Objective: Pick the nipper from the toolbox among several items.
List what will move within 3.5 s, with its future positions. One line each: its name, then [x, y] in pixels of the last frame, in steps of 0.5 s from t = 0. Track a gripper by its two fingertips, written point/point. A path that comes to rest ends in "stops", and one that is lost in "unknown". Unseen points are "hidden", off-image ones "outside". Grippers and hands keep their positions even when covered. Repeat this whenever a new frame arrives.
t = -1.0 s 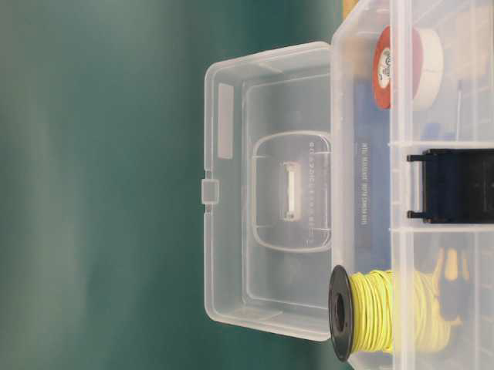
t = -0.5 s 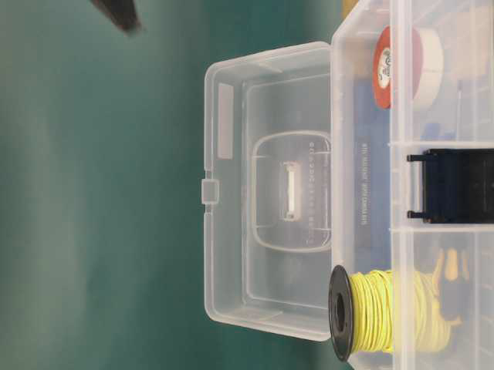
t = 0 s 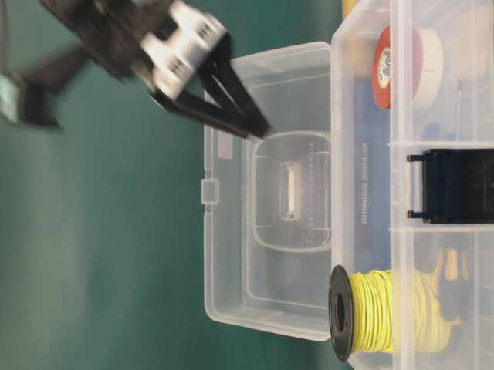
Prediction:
blue-handled nipper: [442, 183] [442, 183] [423, 185] [378, 190] hidden hidden hidden hidden
black robot gripper: [269, 130]/[251, 136] [395, 167]/[382, 171] [423, 177]/[410, 180] [377, 179]/[369, 179] [432, 173]/[428, 176] [486, 167]/[486, 172] outside [390, 57]/[350, 94]

